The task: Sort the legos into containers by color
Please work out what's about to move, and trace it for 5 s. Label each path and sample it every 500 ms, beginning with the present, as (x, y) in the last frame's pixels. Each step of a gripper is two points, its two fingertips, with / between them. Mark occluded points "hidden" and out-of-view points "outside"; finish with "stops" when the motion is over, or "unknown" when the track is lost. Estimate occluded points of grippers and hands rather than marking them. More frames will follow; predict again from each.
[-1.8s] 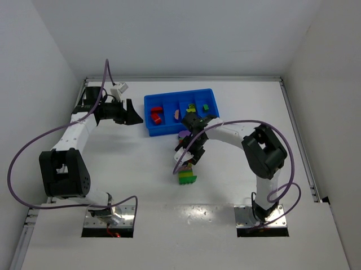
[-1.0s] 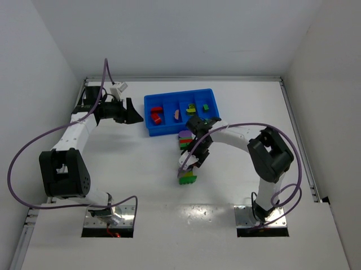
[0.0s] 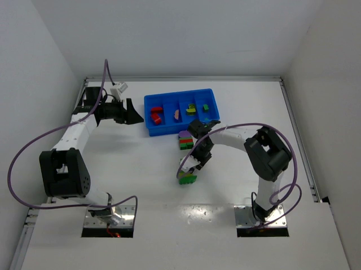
red brick: hidden hidden (158, 89) (154, 97) (152, 108) (153, 107) hidden (153, 107) stops
robot's left gripper: (135, 118)/(143, 120) (130, 119)/(139, 120) (116, 112)/(124, 111) (116, 112)/(124, 110) (118, 114)/(125, 113) (142, 126)/(149, 132) (181, 142)/(178, 154) (185, 154)/(176, 163) (188, 156)/(178, 164) (188, 160)/(177, 167) (186, 162)/(181, 166)
robot's right gripper: (200, 164)/(195, 161) (186, 143)/(183, 137) (156, 89)/(159, 84) (151, 97)/(155, 94) (150, 98)/(158, 92) (199, 98)/(209, 88) (231, 136)/(242, 127) (233, 136)/(243, 128) (232, 137)/(242, 129) (231, 139)/(241, 131) (231, 140)/(241, 132)

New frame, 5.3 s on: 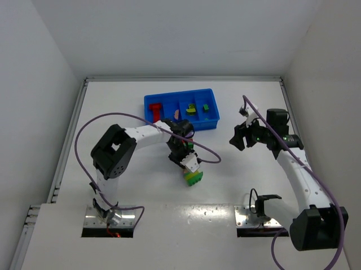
green square brick: (191, 182) (198, 171) (202, 164) (202, 163) (203, 161) (206, 157) (214, 147) (211, 133) (207, 119) hidden hidden
small green brick: hidden (180, 160) (181, 159) (181, 158) (181, 156) (181, 155) (173, 160) (171, 161) (171, 161) (171, 158) (173, 150)
green sloped brick: (198, 177) (200, 163) (201, 155) (201, 153) (202, 150) (201, 149) (192, 154) (191, 154) (190, 154) (190, 150) (193, 141)
short lime brick: hidden (184, 159) (185, 158) (185, 157) (185, 155) (185, 154) (177, 159) (175, 160) (175, 160) (175, 157) (178, 149)
purple and pink rounded brick: (188, 169) (189, 164) (190, 160) (190, 159) (190, 156) (190, 155) (182, 160) (180, 160) (180, 160) (180, 157) (183, 149)
flat green plate: (190, 172) (192, 165) (193, 160) (193, 158) (194, 156) (193, 154) (185, 159) (184, 160) (183, 159) (183, 156) (186, 148)
long lime brick: (192, 175) (195, 166) (197, 160) (197, 158) (197, 156) (197, 154) (188, 159) (187, 160) (186, 159) (187, 156) (190, 147)
robot's left gripper: (186, 162)/(181, 167) (181, 158)/(180, 165) (181, 155)/(182, 162) (181, 153)/(182, 160) (182, 152)/(183, 159) (182, 149)/(183, 156) (173, 157)/(174, 163) (170, 157)/(172, 164) (170, 157)/(171, 163) (170, 156)/(171, 162) (174, 143)/(176, 150)
robot's right gripper: (230, 141)/(239, 133) (212, 148)/(218, 144) (207, 154)/(209, 154) (205, 157)/(207, 159) (202, 156)/(203, 160) (205, 154)/(205, 155) (213, 146)/(214, 147) (209, 99)/(212, 98) (203, 105)/(209, 104) (200, 114)/(206, 112) (198, 147)/(199, 150)

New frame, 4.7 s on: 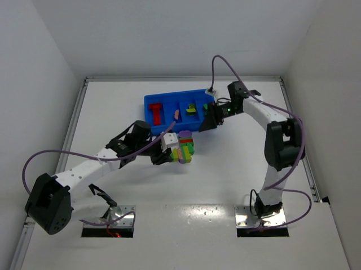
small green brick: (171, 156) (175, 147) (175, 147) (175, 146) (176, 145) (176, 148) (182, 114) (199, 106) (206, 108) (202, 115) (202, 115)
green sloped brick: (190, 148) (195, 137) (195, 137) (195, 136) (196, 135) (206, 131) (209, 136) (215, 149) (218, 153) (218, 148) (208, 139)
short lime brick: (175, 155) (179, 145) (179, 145) (180, 144) (181, 143) (192, 139) (194, 145) (200, 158) (203, 163) (203, 157) (193, 149)
purple and pink rounded brick: (180, 156) (184, 145) (184, 145) (185, 144) (186, 142) (196, 139) (199, 144) (205, 157) (208, 162) (208, 157) (198, 148)
flat green plate: (183, 155) (188, 144) (188, 144) (188, 143) (189, 142) (200, 138) (203, 144) (209, 157) (211, 162) (211, 156) (202, 148)
long lime brick: (187, 154) (191, 144) (191, 143) (192, 143) (193, 141) (203, 138) (206, 143) (212, 156) (215, 161) (215, 156) (205, 146)
robot's left gripper: (171, 153)/(172, 159) (175, 143)/(177, 149) (175, 143)/(177, 149) (175, 143)/(177, 150) (176, 142)/(178, 148) (175, 144)/(177, 151) (176, 116)/(179, 120) (201, 95)/(205, 98) (202, 98)/(209, 103) (193, 108)/(199, 112) (179, 129)/(181, 134)
robot's right gripper: (199, 131)/(201, 129) (198, 146)/(198, 149) (201, 141)/(200, 143) (197, 142)/(195, 144) (198, 140)/(197, 141) (209, 135)/(209, 136) (210, 141)/(210, 142) (219, 157)/(218, 158) (220, 160)/(219, 160) (219, 155)/(219, 155) (210, 145)/(209, 144)

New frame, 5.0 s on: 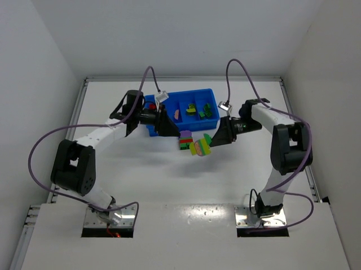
green sloped brick: (208, 139) (204, 139) (203, 141) (202, 141) (211, 134) (214, 120) (208, 113) (205, 100) (203, 110) (201, 106) hidden
short lime brick: (193, 148) (190, 150) (189, 152) (189, 153) (186, 160) (182, 164) (176, 162) (173, 160) stops
purple and pink rounded brick: (198, 148) (195, 149) (194, 151) (193, 152) (191, 159) (187, 163) (181, 161) (178, 159) stops
flat green plate: (201, 147) (198, 148) (197, 150) (197, 150) (194, 157) (190, 161) (185, 160) (181, 157) stops
long lime brick: (205, 146) (201, 147) (201, 148) (201, 149) (198, 156) (194, 160) (189, 158) (185, 155) stops
robot's left gripper: (179, 129)/(181, 134) (187, 141)/(186, 147) (189, 146)/(188, 151) (190, 150)/(189, 152) (187, 156)/(186, 159) (183, 158)/(182, 162) (176, 157)/(176, 162) (173, 154)/(173, 160) stops
robot's right gripper: (210, 145)/(209, 144) (206, 146)/(205, 145) (205, 147)/(204, 146) (205, 146)/(204, 146) (213, 139)/(212, 138) (216, 128)/(216, 128) (211, 114)/(211, 115) (205, 103)/(209, 103) (203, 107)/(212, 106) (198, 116)/(203, 115) (193, 141)/(190, 137)

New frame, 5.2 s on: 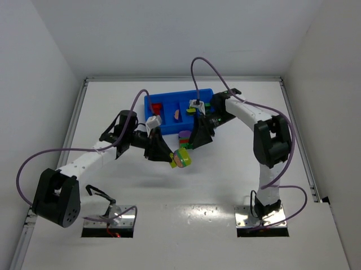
short lime brick: (173, 161) (173, 160) (173, 159) (173, 160) (179, 141) (185, 121) (190, 106) (184, 104) stops
purple and pink rounded brick: (178, 159) (178, 158) (178, 158) (186, 145) (206, 138) (215, 137) (218, 137) (215, 136) (200, 141) (196, 144) (193, 148)
flat green plate: (181, 157) (182, 157) (182, 156) (190, 144) (209, 138) (219, 137) (221, 137) (218, 136) (204, 141) (199, 144) (198, 145)
long lime brick: (185, 156) (186, 155) (186, 155) (193, 144) (213, 138) (223, 137) (225, 137) (223, 136) (208, 141) (204, 143) (202, 145)
robot's left gripper: (173, 155)/(172, 159) (174, 154)/(173, 158) (174, 153)/(173, 158) (174, 153)/(173, 157) (174, 149)/(174, 153) (182, 104)/(187, 107) (183, 97)/(192, 102) (182, 111)/(188, 117) (189, 138)/(188, 144) (192, 140)/(190, 146) (194, 144)/(193, 149)
robot's right gripper: (192, 148)/(188, 143) (189, 156)/(185, 150) (188, 158)/(184, 154) (186, 156)/(184, 154) (214, 134)/(214, 131) (223, 139)/(224, 137) (224, 138)/(225, 136) (222, 137)/(222, 135) (209, 141)/(208, 140) (202, 146)/(200, 145) (200, 147)/(199, 146)

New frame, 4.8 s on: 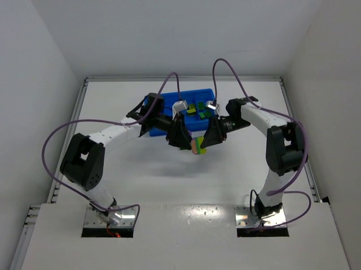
purple and pink rounded brick: (193, 146) (193, 151) (188, 151) hidden hidden (170, 111) (170, 111) hidden (170, 111) stops
flat green plate: (197, 146) (200, 145) (220, 135) (219, 135) (218, 137) (206, 142) (192, 146) (189, 147) (188, 149) (188, 151) (187, 152)
long lime brick: (201, 145) (204, 144) (224, 135) (223, 135) (222, 137) (210, 141) (196, 145) (193, 146) (193, 147) (196, 143) (205, 135)
robot's left gripper: (193, 142)/(192, 148) (194, 146)/(194, 149) (183, 138)/(186, 143) (164, 111)/(170, 113) (165, 108)/(176, 113) (178, 128)/(181, 137) (185, 140)/(186, 148) (189, 146)/(189, 153) (189, 148)/(189, 152) (189, 149)/(189, 152) (186, 151)/(186, 155)
robot's right gripper: (200, 146)/(199, 145) (201, 147)/(200, 146) (223, 136)/(222, 134) (222, 136)/(222, 135) (221, 137)/(221, 136) (207, 144)/(206, 142) (194, 147)/(193, 145) (192, 148)/(190, 146) (191, 150)/(190, 148) (192, 150)/(190, 148) (211, 133)/(210, 131)

